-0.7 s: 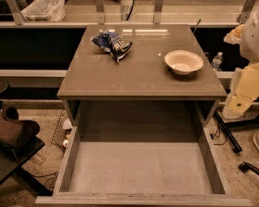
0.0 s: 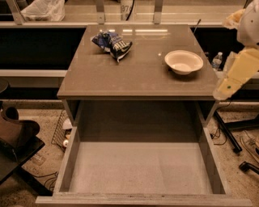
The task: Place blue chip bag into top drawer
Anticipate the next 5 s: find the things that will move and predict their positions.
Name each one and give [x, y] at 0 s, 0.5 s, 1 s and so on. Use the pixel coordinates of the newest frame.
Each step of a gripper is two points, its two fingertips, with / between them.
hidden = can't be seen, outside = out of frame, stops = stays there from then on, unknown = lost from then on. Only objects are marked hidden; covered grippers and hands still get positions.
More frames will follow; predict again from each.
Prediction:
blue chip bag: [112, 44] [112, 44] [112, 44] [112, 44] [112, 44] [112, 44] [112, 44] [112, 44] [112, 44] [109, 43] [107, 43]
robot gripper with yellow fingers: [218, 97]/[222, 78] [197, 61]/[204, 46] [177, 25]/[185, 15] [176, 25]/[185, 14] [155, 26]/[163, 16] [130, 30]/[138, 19] [113, 37]/[120, 27] [106, 44]/[114, 32] [100, 51]/[107, 37] [103, 49]/[107, 40] [102, 49]/[105, 41]

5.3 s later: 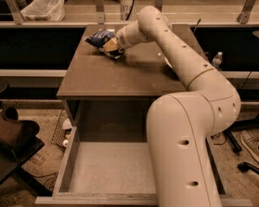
blue chip bag: [106, 43] [106, 37] [113, 30] [121, 19] [136, 34] [155, 61] [173, 88] [164, 106] [144, 127] [126, 147] [120, 154]
robot gripper with yellow fingers: [101, 49]/[104, 42] [102, 44]/[105, 37] [109, 38]/[112, 30] [117, 27]/[121, 18] [133, 42]/[138, 31] [152, 70]/[159, 57] [171, 97]/[179, 82] [163, 115]/[170, 100] [145, 138]/[152, 123] [126, 156]/[132, 142] [120, 163]/[125, 149]

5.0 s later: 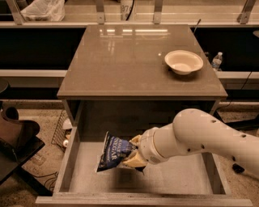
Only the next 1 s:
blue chip bag: [120, 154] [123, 156] [134, 160]
robot gripper with yellow fingers: [120, 163]/[125, 149] [119, 166]/[125, 145] [120, 176]/[128, 136]

